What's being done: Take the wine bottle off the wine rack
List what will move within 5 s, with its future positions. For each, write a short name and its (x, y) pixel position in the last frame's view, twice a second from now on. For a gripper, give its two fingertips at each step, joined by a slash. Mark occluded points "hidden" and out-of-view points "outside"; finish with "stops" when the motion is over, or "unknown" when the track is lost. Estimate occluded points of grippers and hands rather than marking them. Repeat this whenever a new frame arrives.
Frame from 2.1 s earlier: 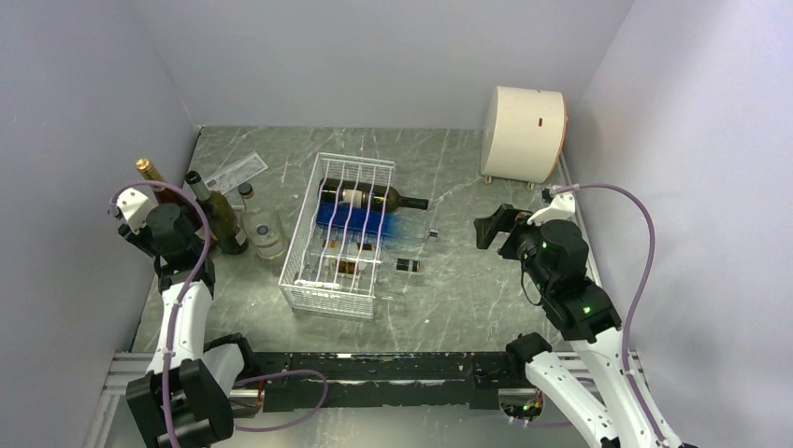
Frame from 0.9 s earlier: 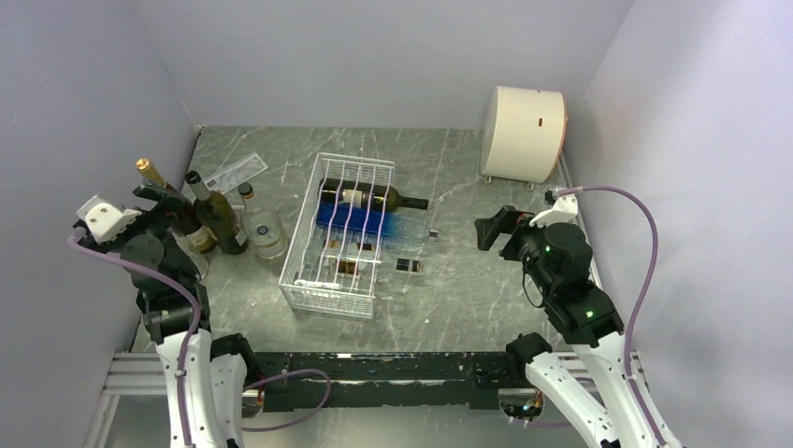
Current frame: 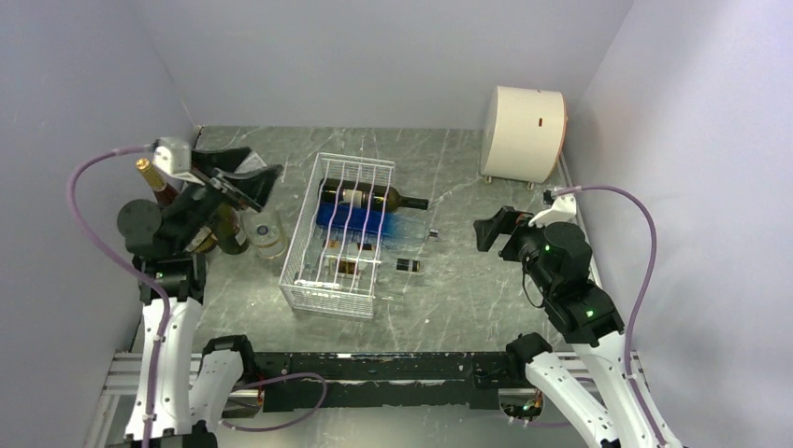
clear empty glass bottle: (347, 281) (347, 281) (347, 281) (347, 281) (347, 281) (352, 282) (360, 283) (380, 285) (398, 285) (410, 285) (418, 284)
robot's left gripper: (251, 149)/(280, 166) (344, 171)/(366, 199) (337, 175)/(363, 207) (330, 173)/(358, 205) (336, 176)/(363, 208) (340, 178)/(368, 210) (342, 179)/(369, 211) (345, 182)/(371, 214) (379, 207)/(398, 241) (436, 257)/(446, 297) (433, 270)/(448, 306)
robot's right gripper: (477, 221)/(513, 226) (426, 253)/(453, 250) (391, 304)/(409, 297) (390, 308)/(405, 303) (386, 304)/(395, 301) (390, 304)/(395, 303) (412, 297)/(416, 297) (431, 290)/(437, 293) (446, 286)/(454, 289) (458, 280)/(466, 283) (462, 276)/(471, 278)

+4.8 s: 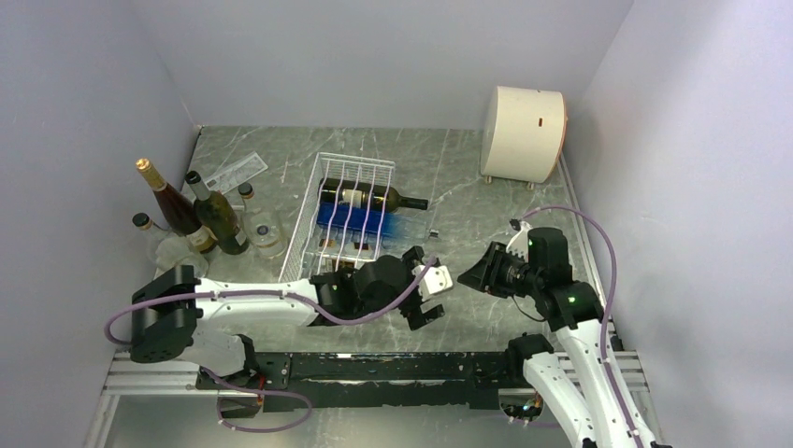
clear empty glass bottle: (416, 285) (420, 283) (421, 280) (423, 277) (432, 272) (463, 262) (494, 239) (507, 215) (509, 207) stops
robot's left gripper: (429, 271)/(442, 309) (429, 267)/(445, 295) (436, 270)/(449, 291) (440, 270)/(454, 290) (441, 259)/(467, 290) (407, 190)/(439, 219) (341, 172)/(377, 196) (332, 173)/(368, 198) stops
robot's right gripper: (462, 278)/(471, 281) (463, 274)/(472, 276) (460, 261)/(474, 263) (450, 258)/(462, 259) (458, 254)/(467, 256) (485, 230)/(496, 232) (509, 201)/(522, 205) (516, 177)/(528, 181) (521, 177)/(532, 182) (514, 172)/(537, 183) (484, 164)/(520, 172)

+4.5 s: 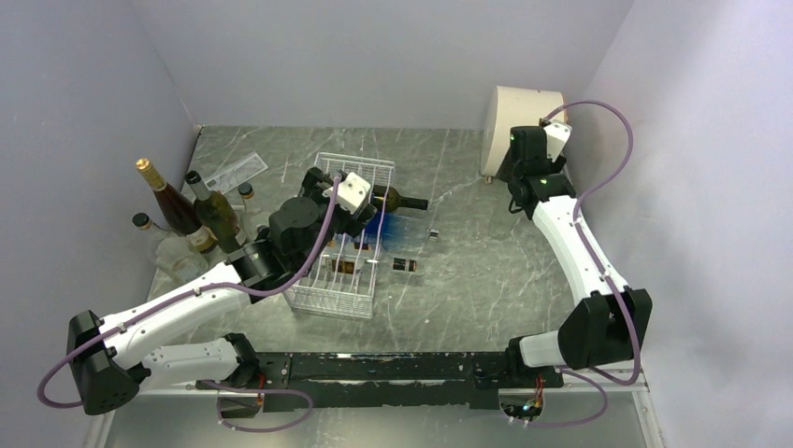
robot's left gripper: (331, 175)/(365, 199) (332, 175)/(366, 199) (332, 175)/(365, 198) (337, 178)/(369, 202) (345, 184)/(375, 209) (345, 186)/(375, 210) (346, 188)/(375, 211) stops
robot's right gripper: (513, 171)/(538, 183) (480, 164)/(516, 171) (401, 257)/(427, 247) (395, 268)/(419, 256) (392, 269)/(412, 259) (388, 273)/(404, 264) (393, 278)/(405, 272) (394, 275)/(407, 270) (390, 269)/(401, 265) (390, 268)/(396, 265) (405, 276)/(409, 274)

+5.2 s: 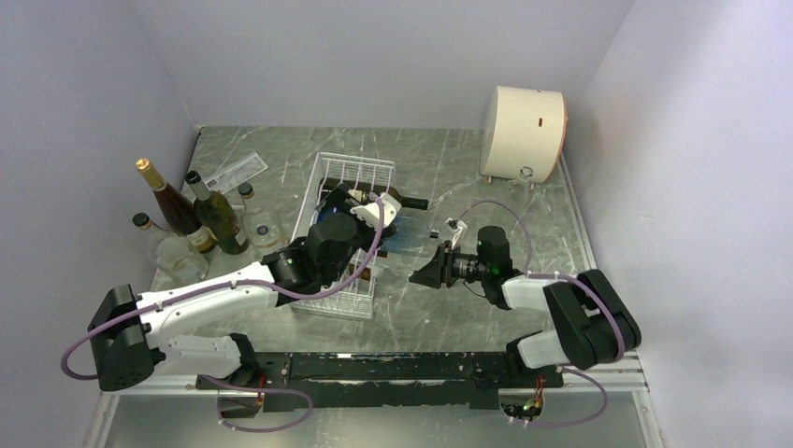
clear labelled bottle with black cap: (373, 265) (378, 265) (389, 267) (400, 267) (411, 266) (415, 265) (416, 263) (418, 257) (424, 253) (459, 243) (501, 244)
robot's left gripper: (345, 190)/(377, 216) (343, 189)/(376, 215) (341, 187)/(374, 212) (343, 187)/(376, 213) (408, 236)/(421, 274) (422, 251)/(429, 291) (424, 253)/(430, 281) (422, 251)/(432, 275) (418, 249)/(430, 272) (397, 208)/(424, 240) (370, 196)/(404, 222)
robot's right gripper: (411, 277)/(415, 274) (417, 278)/(422, 276) (426, 280)/(432, 280) (436, 277)/(443, 277) (448, 265)/(456, 266) (453, 264)/(461, 264) (451, 259)/(460, 259) (445, 241)/(460, 242) (441, 237)/(449, 238) (474, 216)/(484, 217) (506, 216)/(518, 218)

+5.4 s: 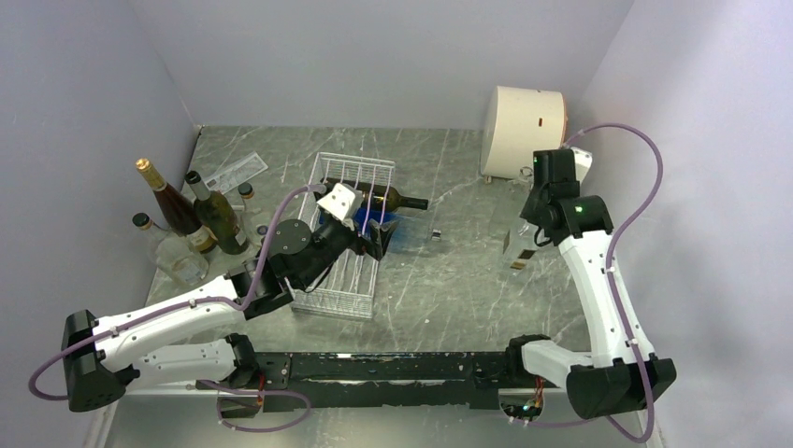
clear labelled bottle with black cap: (525, 240) (542, 231) (541, 221) (538, 211) (536, 203) stops
robot's left gripper: (363, 195)/(398, 219) (362, 195)/(396, 219) (361, 195)/(396, 219) (362, 196)/(396, 220) (363, 197)/(397, 221) (362, 196)/(397, 220) (359, 195)/(395, 218) (345, 193)/(383, 213) (339, 188)/(378, 208) (342, 190)/(381, 210) (345, 192)/(383, 212)
robot's right gripper: (534, 212)/(546, 216) (555, 203)/(565, 208) (553, 185)/(564, 190) (551, 180)/(561, 184) (541, 172)/(563, 183) (541, 154)/(573, 172) (423, 175)/(452, 173) (396, 225)/(427, 212) (398, 240)/(429, 221) (430, 227)/(458, 241) (427, 224)/(444, 251)

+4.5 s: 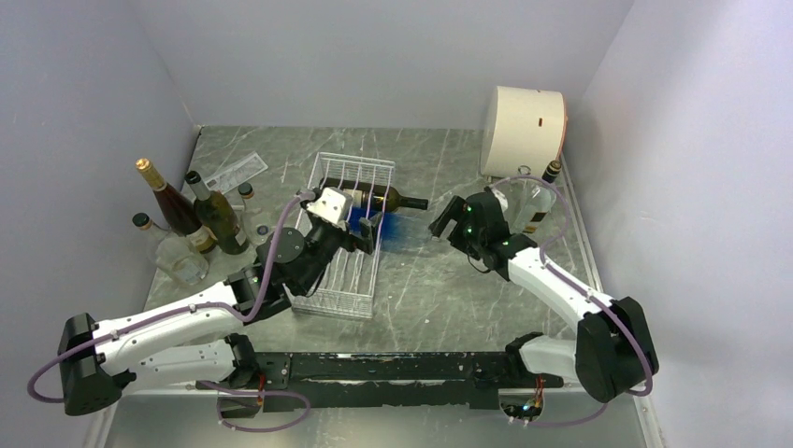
blue square bottle: (370, 224) (370, 224) (370, 224) (370, 224) (370, 224) (379, 226) (413, 230) (446, 242) (477, 252) (475, 238) (474, 202)
robot's right gripper: (432, 226)/(458, 242) (428, 224)/(444, 251) (435, 229)/(445, 255) (428, 226)/(433, 248) (427, 222)/(428, 239) (436, 230)/(436, 242) (469, 231)/(470, 244) (505, 236)/(509, 249) (521, 220)/(535, 226) (478, 185)/(493, 184) (475, 151)/(491, 150)

